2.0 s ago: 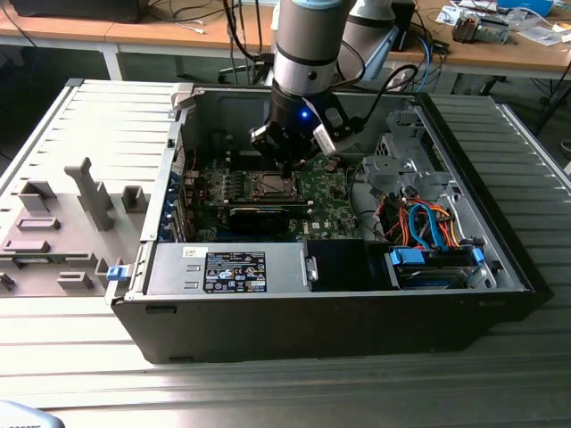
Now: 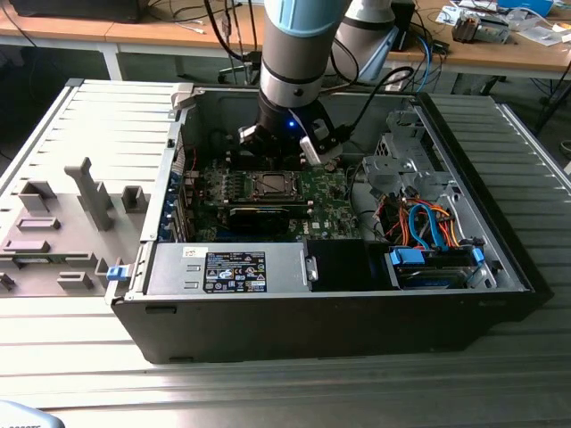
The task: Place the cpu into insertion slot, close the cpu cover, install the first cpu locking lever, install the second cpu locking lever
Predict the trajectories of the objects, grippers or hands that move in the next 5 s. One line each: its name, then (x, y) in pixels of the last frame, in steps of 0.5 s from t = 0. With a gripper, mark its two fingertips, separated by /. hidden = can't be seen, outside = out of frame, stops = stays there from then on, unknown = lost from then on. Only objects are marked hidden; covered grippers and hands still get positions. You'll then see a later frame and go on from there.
gripper: (277, 168)/(277, 169) (275, 175)/(275, 175) (271, 180)/(271, 181) (267, 186)/(266, 186) (262, 191)/(261, 191) (258, 196)/(258, 196) (257, 200)/(256, 200) (255, 203)/(254, 203) stops

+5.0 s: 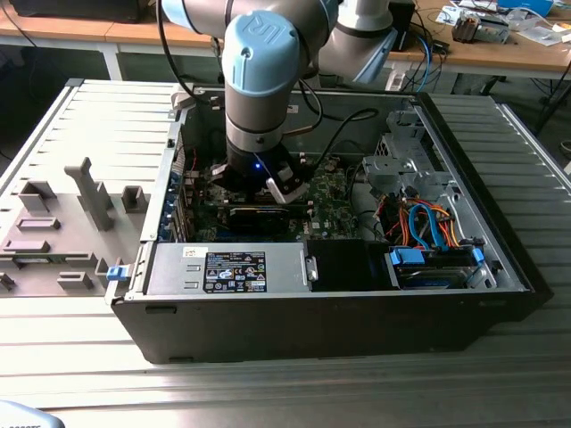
gripper: (252, 200)/(251, 200) (252, 201)/(251, 201) (251, 200)/(250, 200) (249, 199)/(249, 199) (249, 198)/(249, 198) (256, 199)/(256, 199) (262, 196)/(262, 196) (267, 192)/(267, 192) (271, 188)/(271, 188) stops

